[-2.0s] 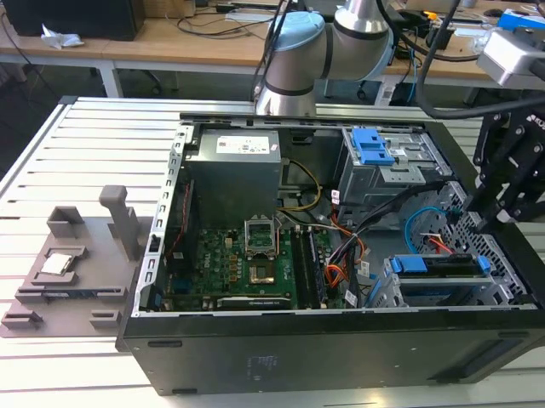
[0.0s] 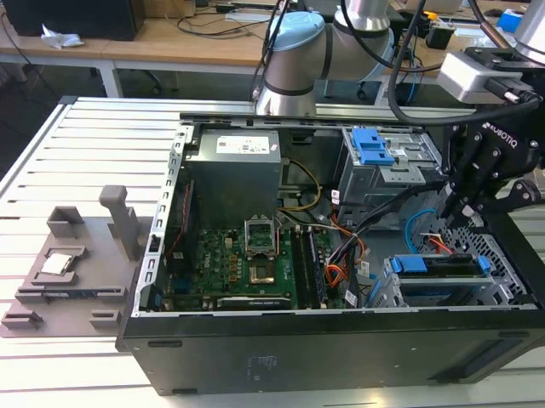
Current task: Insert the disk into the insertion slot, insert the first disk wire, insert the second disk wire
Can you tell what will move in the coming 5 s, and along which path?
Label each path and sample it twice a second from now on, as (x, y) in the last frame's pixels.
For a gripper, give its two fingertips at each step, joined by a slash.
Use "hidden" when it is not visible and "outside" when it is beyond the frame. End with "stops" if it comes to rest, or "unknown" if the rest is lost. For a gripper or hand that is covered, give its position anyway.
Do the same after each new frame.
blue SATA cable: (411, 224) (413, 228) (414, 232) (415, 236) (414, 236) stops
gripper: (446, 213)/(455, 225) (449, 217)/(452, 221) (454, 227)/(458, 232) (460, 246)/(464, 251) (451, 252)/(455, 257) (446, 249)/(449, 254) stops

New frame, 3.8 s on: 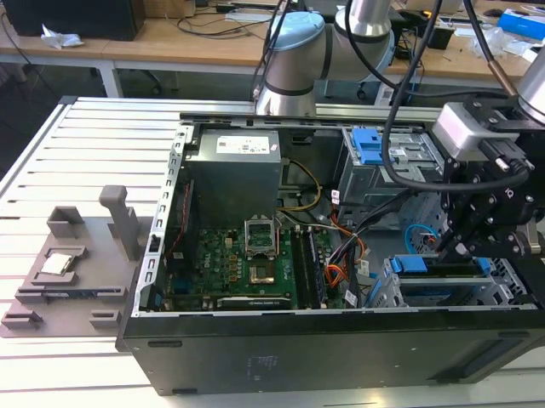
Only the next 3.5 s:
gripper: (444, 249)/(447, 254) (444, 250)/(447, 255) (443, 250)/(446, 255) (442, 252)/(445, 257) (441, 254)/(443, 259) (440, 255)/(443, 260) (439, 252)/(445, 262) (449, 230)/(454, 239)

